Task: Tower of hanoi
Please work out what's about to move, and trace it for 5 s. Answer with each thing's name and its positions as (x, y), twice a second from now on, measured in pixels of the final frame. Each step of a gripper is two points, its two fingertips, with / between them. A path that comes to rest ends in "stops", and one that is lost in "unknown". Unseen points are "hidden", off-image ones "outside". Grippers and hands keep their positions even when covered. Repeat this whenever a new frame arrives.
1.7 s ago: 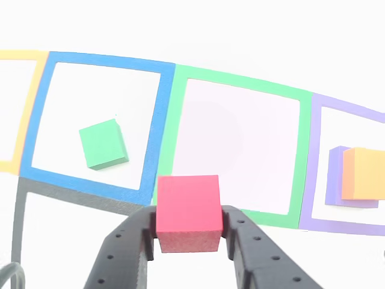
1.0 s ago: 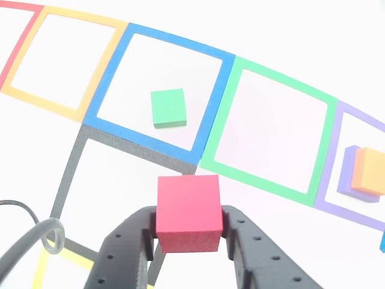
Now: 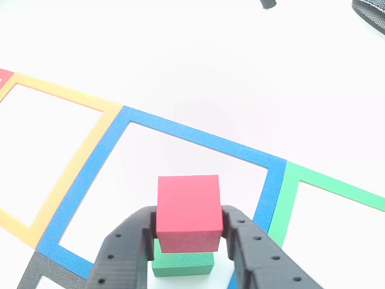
red cube: (189, 213) (189, 213) (189, 213) (185, 214) (175, 223) (167, 251) (125, 232) (59, 161) (26, 173) hidden hidden
orange block: hidden hidden hidden hidden hidden hidden hidden (283, 146) (204, 138) (175, 189) (146, 241)
green block: (182, 243) (179, 242) (177, 240) (173, 238) (165, 242) (166, 248) hidden (63, 168) (32, 179) hidden hidden
black two-finger gripper: (153, 207)/(225, 207) (153, 207)/(225, 207) (153, 207)/(225, 207) (149, 207)/(225, 207) (126, 207)/(223, 207) (136, 208)/(223, 206) (177, 208)/(223, 206) (183, 209)/(223, 207) (159, 211)/(223, 207) (99, 217)/(223, 207) (39, 222)/(223, 207)

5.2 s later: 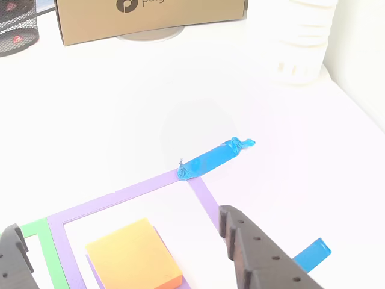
orange block: (134, 262) (114, 258) (101, 252) (120, 241) (138, 231) (148, 225) (158, 219) (166, 214) stops
black two-finger gripper: (14, 225)/(223, 207) (6, 231)/(223, 207) (1, 236)/(223, 207) (6, 231)/(223, 207) (11, 226)/(223, 207) (45, 219)/(224, 207) (78, 213)/(224, 207) (105, 208)/(224, 207) stops

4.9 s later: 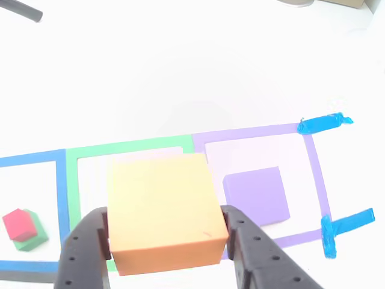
red cube: (20, 225) (82, 154) (42, 172) hidden hidden hidden hidden hidden (39, 154) (118, 113) (142, 122)
orange block: (166, 214) (166, 214) (166, 214) (166, 214) (166, 214) (166, 214) (165, 232) (175, 203) (187, 160) (231, 133) (259, 155)
green block: (27, 231) (84, 161) (48, 181) (8, 206) hidden hidden hidden hidden (46, 164) (118, 123) (140, 133)
black two-finger gripper: (105, 208)/(224, 207) (105, 208)/(224, 207) (105, 208)/(224, 207) (105, 208)/(224, 207) (105, 208)/(224, 207) (105, 208)/(224, 207) (67, 213)/(223, 207) (109, 211)/(223, 207) (173, 209)/(223, 207) (181, 209)/(223, 207) (135, 210)/(223, 207)

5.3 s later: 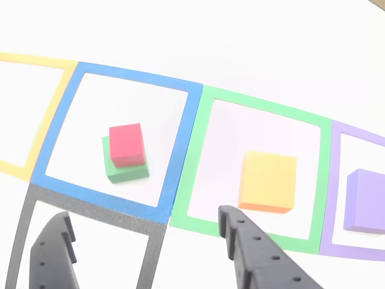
red cube: (127, 145) (111, 199) (113, 209) (115, 218) (123, 225) (155, 225) (167, 230) (176, 231) (190, 230) stops
orange block: (268, 182) (288, 243) (309, 257) (331, 271) (354, 284) (377, 286) (384, 288) (384, 288) (384, 288) (371, 288) (320, 259)
green block: (126, 158) (111, 218) (112, 230) (114, 242) (121, 251) (148, 251) (158, 256) (167, 257) (177, 258) (162, 255) (138, 228)
black two-finger gripper: (65, 213)/(223, 207) (21, 222)/(223, 207) (26, 221)/(223, 207) (31, 220)/(223, 207) (38, 218)/(223, 207) (59, 214)/(223, 207) (93, 209)/(223, 207) (135, 207)/(223, 207) (153, 207)/(224, 207) stops

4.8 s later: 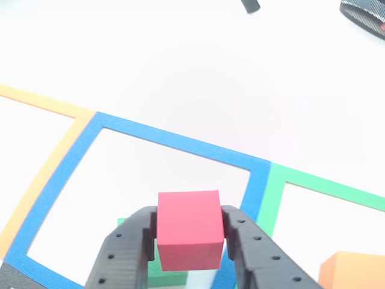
red cube: (190, 230) (190, 230) (190, 230) (190, 230) (190, 230) (190, 230) (190, 230) (190, 230) (183, 262) (216, 208) hidden
orange block: (363, 288) (257, 215) (178, 188) (121, 183) (57, 236) (21, 281) (3, 288) (0, 288) hidden (109, 190) (146, 196)
green block: (153, 252) (115, 193) (82, 192) (25, 207) hidden hidden hidden hidden hidden (0, 219) (25, 212)
black two-finger gripper: (153, 207)/(224, 207) (153, 207)/(224, 207) (153, 207)/(224, 207) (153, 207)/(224, 207) (153, 207)/(224, 207) (153, 207)/(224, 207) (153, 207)/(224, 207) (112, 208)/(224, 207) (89, 209)/(223, 207) (145, 209)/(223, 207) (155, 210)/(223, 207)

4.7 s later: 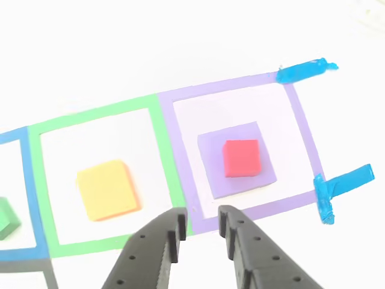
orange block: (109, 190) (171, 200) (233, 209) (289, 227) (319, 262) (334, 240) (382, 280) (384, 286) (384, 265) (384, 268) (384, 272)
green block: (0, 219) (41, 208) (83, 197) (118, 197) (125, 229) (113, 203) (129, 238) (128, 243) (147, 213) (165, 212) (175, 211)
black two-finger gripper: (183, 208)/(223, 207) (136, 211)/(223, 207) (89, 213)/(223, 207) (42, 217)/(223, 207) (5, 227)/(223, 207) (5, 227)/(223, 207) (5, 227)/(223, 207) (17, 223)/(223, 207) (29, 220)/(223, 207) (76, 211)/(223, 207) (113, 208)/(225, 207)

